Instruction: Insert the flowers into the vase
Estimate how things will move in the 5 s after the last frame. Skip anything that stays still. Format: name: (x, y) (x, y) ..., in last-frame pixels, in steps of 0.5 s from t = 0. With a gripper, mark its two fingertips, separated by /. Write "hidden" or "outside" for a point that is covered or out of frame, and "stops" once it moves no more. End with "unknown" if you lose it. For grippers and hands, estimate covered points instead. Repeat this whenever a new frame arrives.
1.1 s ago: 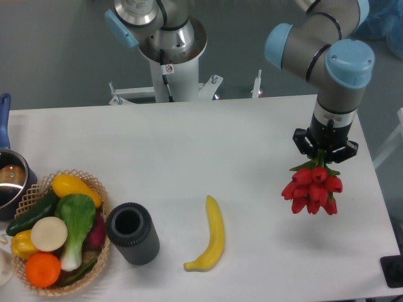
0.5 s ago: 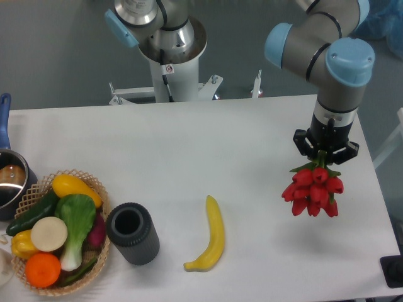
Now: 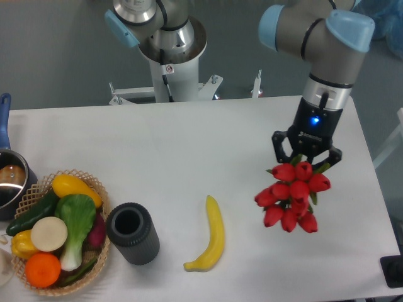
red tulip bouquet: (294, 192) (248, 168) (203, 141) (165, 152) (138, 175) (129, 179) (123, 189) (118, 199) (117, 199) (117, 205) (114, 207)
gripper: (294, 182)/(294, 182) (246, 179)/(246, 179) (201, 159)/(201, 159) (167, 175)/(167, 175) (135, 196)/(135, 196) (121, 199)/(121, 199) (109, 209)/(109, 209) (116, 215)/(116, 215) (114, 207)/(113, 204) (121, 220)/(116, 209) (138, 228)/(118, 193)

